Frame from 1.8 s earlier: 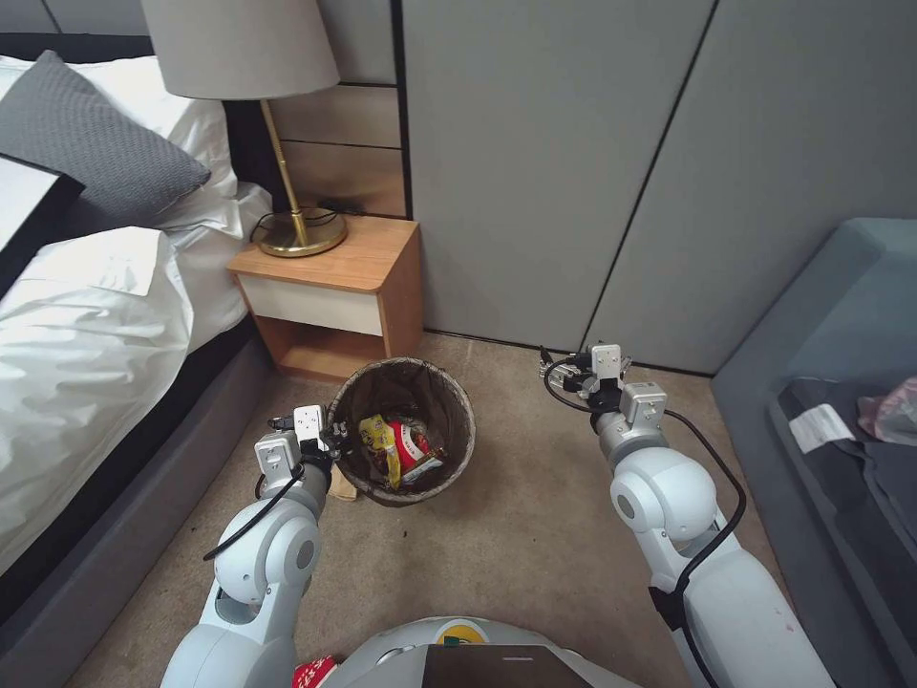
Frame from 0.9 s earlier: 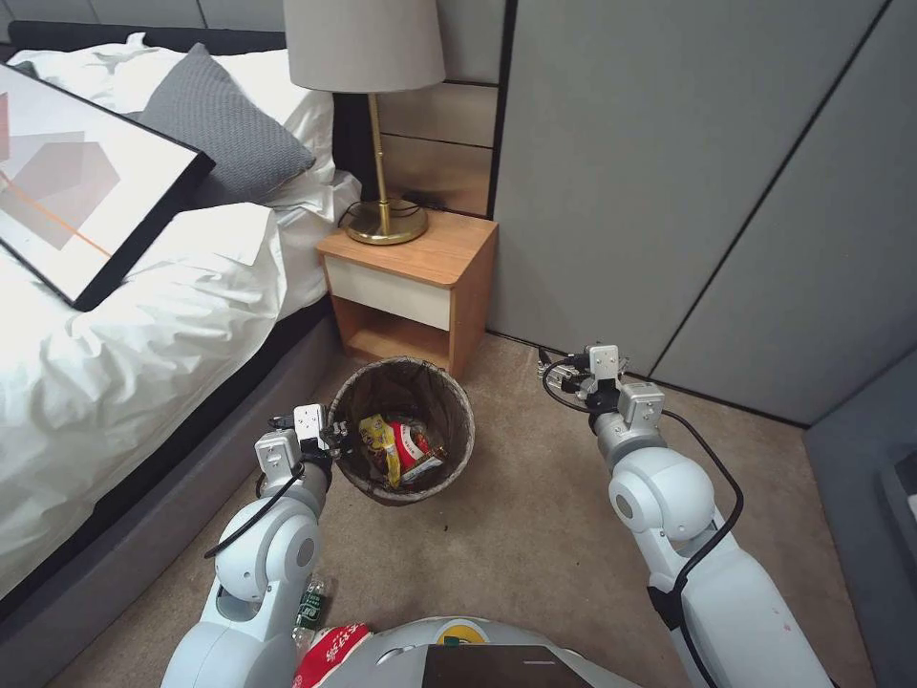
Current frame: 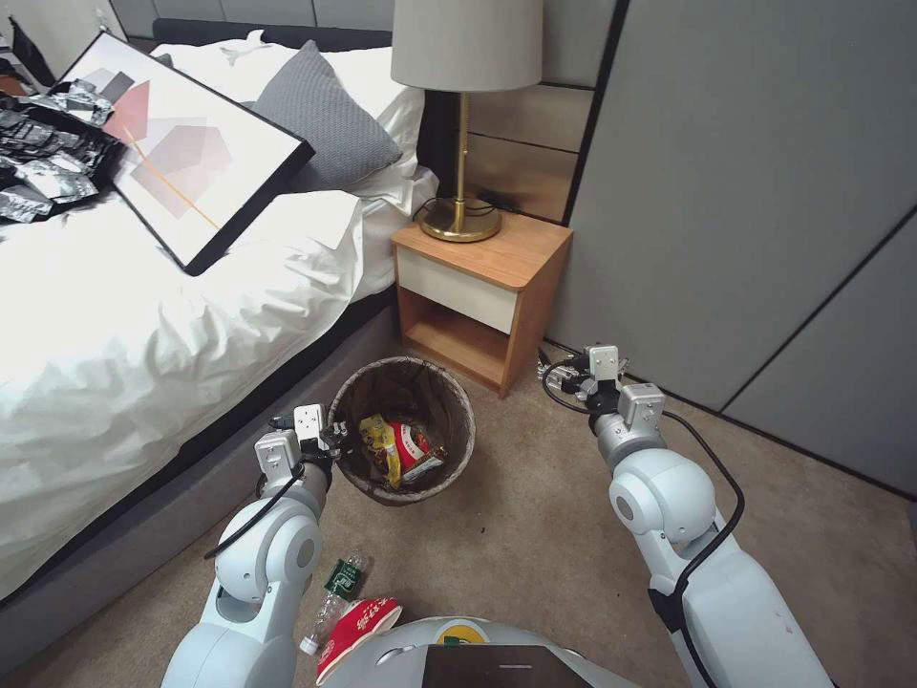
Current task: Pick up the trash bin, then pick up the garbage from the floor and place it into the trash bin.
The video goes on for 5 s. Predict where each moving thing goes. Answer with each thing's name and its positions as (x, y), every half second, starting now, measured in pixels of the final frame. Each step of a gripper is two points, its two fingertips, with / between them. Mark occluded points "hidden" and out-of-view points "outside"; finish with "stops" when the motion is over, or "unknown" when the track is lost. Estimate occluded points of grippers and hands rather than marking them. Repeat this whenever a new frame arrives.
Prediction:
brown paper bag: hidden (456, 446) (470, 446) (484, 447) (500, 450) stops
crushed red paper cup: (357, 636) (372, 623) (383, 617) (393, 610) (405, 606) stops
robot's right gripper: (599, 342)/(542, 346) (599, 342)/(542, 346) (597, 340)/(541, 345) (596, 339)/(540, 344) (596, 341)/(540, 345) (596, 342)/(539, 347) (580, 363)/(527, 370) (559, 382)/(511, 394) (540, 410)/(498, 425) (517, 425)/(481, 443) (514, 432)/(478, 450)

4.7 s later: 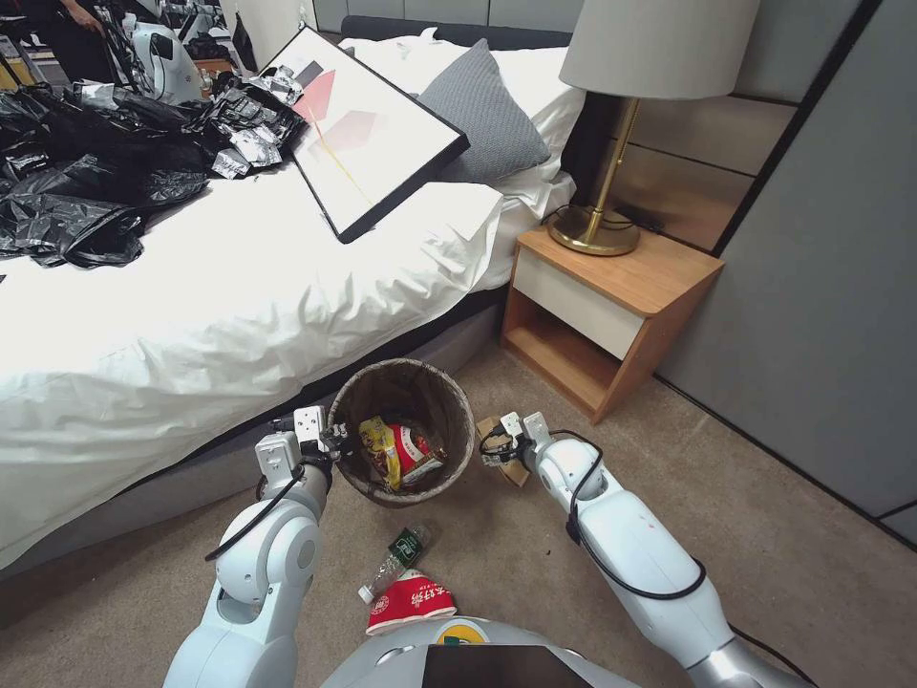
brown paper bag: (504, 451) (504, 451) (504, 451) (504, 452) (500, 453) (502, 454) (510, 430) (516, 353) (484, 294) (461, 332) (438, 369)
robot's right gripper: (515, 428)/(478, 447) (513, 431)/(479, 449) (516, 428)/(482, 446) (508, 433)/(484, 446) (501, 438)/(494, 442) (503, 439)/(502, 439) (510, 413)/(510, 413) (521, 339)/(521, 339) (502, 283)/(502, 283) (453, 313)/(452, 313) (429, 365)/(429, 365)

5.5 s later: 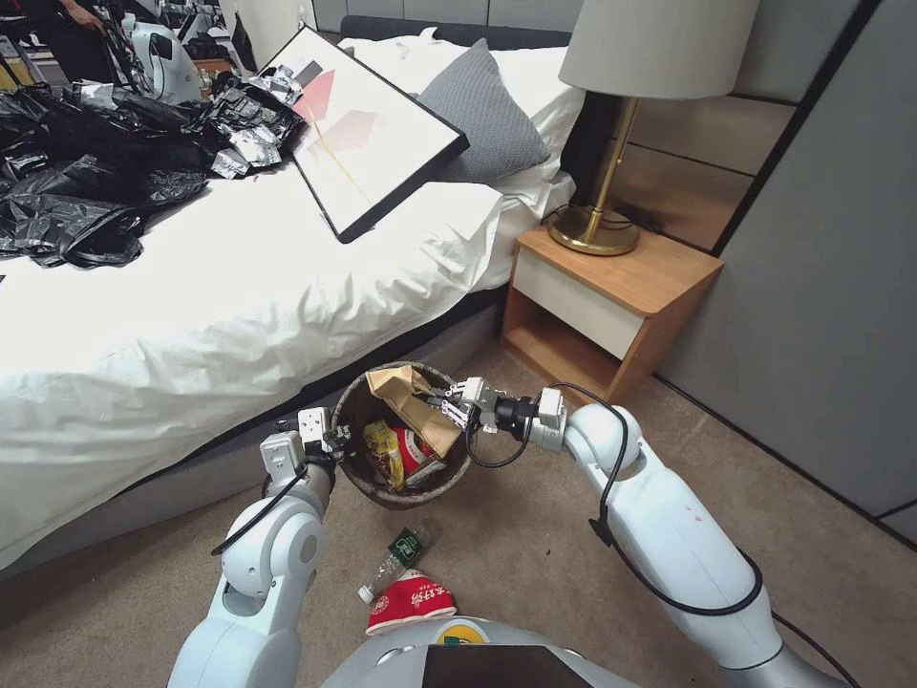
brown paper bag: (414, 407) (411, 416) (407, 424) (404, 431) stops
crushed red paper cup: (410, 603) (410, 603) (410, 603) (410, 603) (410, 603) (410, 603) (414, 602) (422, 600) (430, 598) (437, 597) (445, 596)
robot's right gripper: (416, 392)/(416, 392) (417, 389)/(409, 407) (426, 375)/(408, 422) (524, 275)/(472, 302) (579, 330)/(525, 337) (580, 337)/(525, 344) (579, 335)/(525, 343) (579, 334)/(525, 342) (579, 333)/(525, 342) (581, 342)/(527, 352) (582, 342)/(528, 352)

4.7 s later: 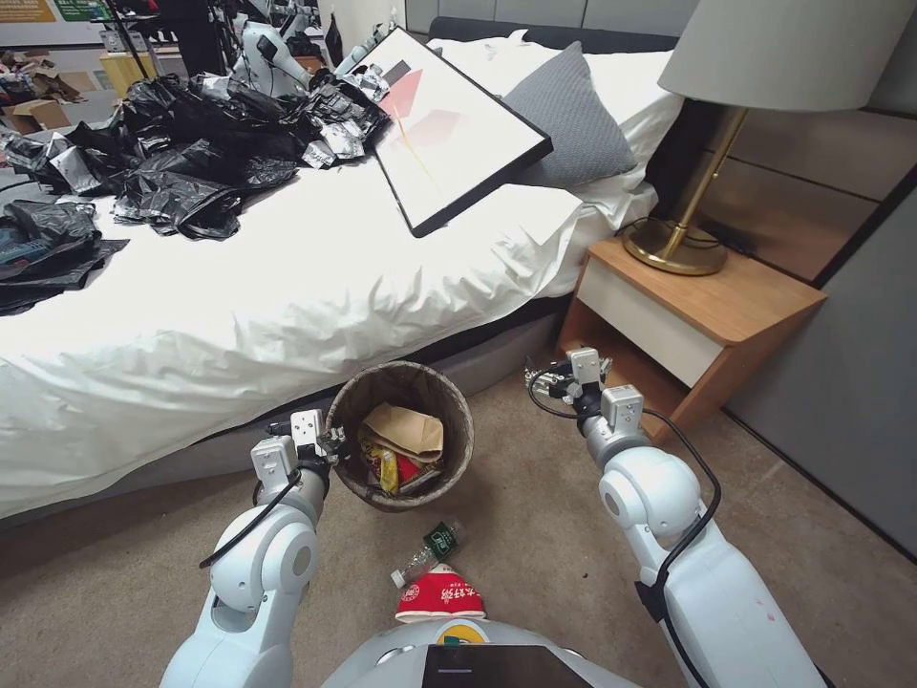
crushed red paper cup: (440, 596) (448, 595) (458, 595) (468, 596) (481, 598) (495, 600) (507, 603) (516, 605) (516, 604) (514, 601) (511, 582)

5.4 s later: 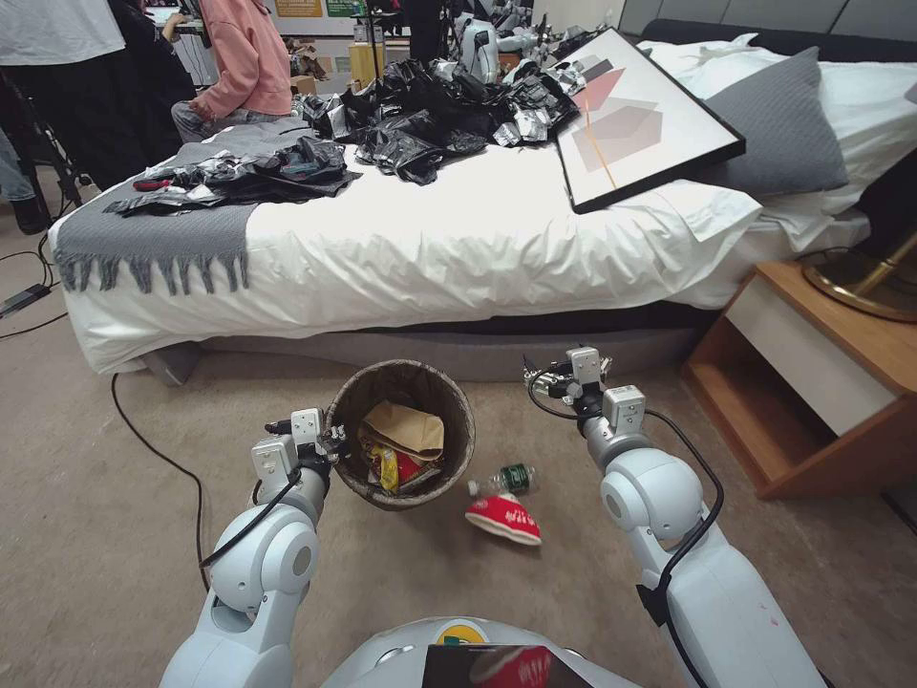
crushed red paper cup: (503, 519) (499, 489) stops
robot's right gripper: (582, 342)/(528, 352) (582, 339)/(527, 348) (584, 340)/(529, 348) (587, 341)/(531, 350) (590, 341)/(534, 350) (591, 340)/(534, 349) (581, 355)/(528, 364) (558, 377)/(509, 392) (543, 411)/(505, 438) (526, 422)/(498, 457) (501, 439)/(481, 481)

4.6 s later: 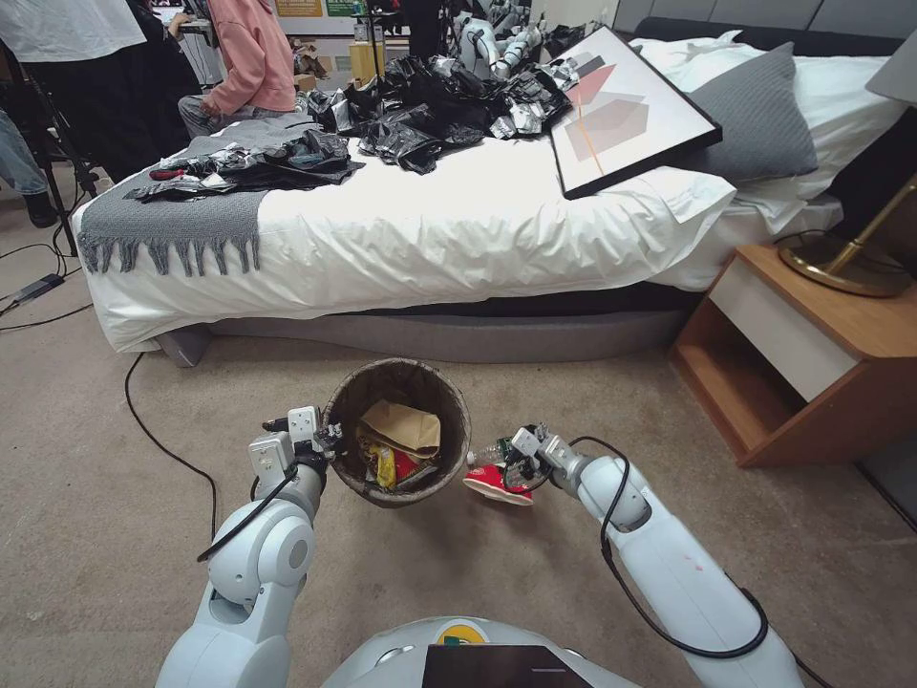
crushed red paper cup: (499, 483) (499, 483) (499, 483) (499, 483) (499, 483) (498, 483) (505, 482) (522, 448) (543, 392) (549, 346) (501, 339)
robot's right gripper: (520, 427)/(494, 463) (498, 443)/(479, 485) (495, 455)/(479, 497) (488, 460)/(474, 503) (490, 468)/(478, 506) (491, 478)/(485, 497) (498, 481)/(494, 494) (512, 453)/(507, 464) (536, 391)/(534, 392) (554, 329)/(554, 329) (497, 305)/(496, 305)

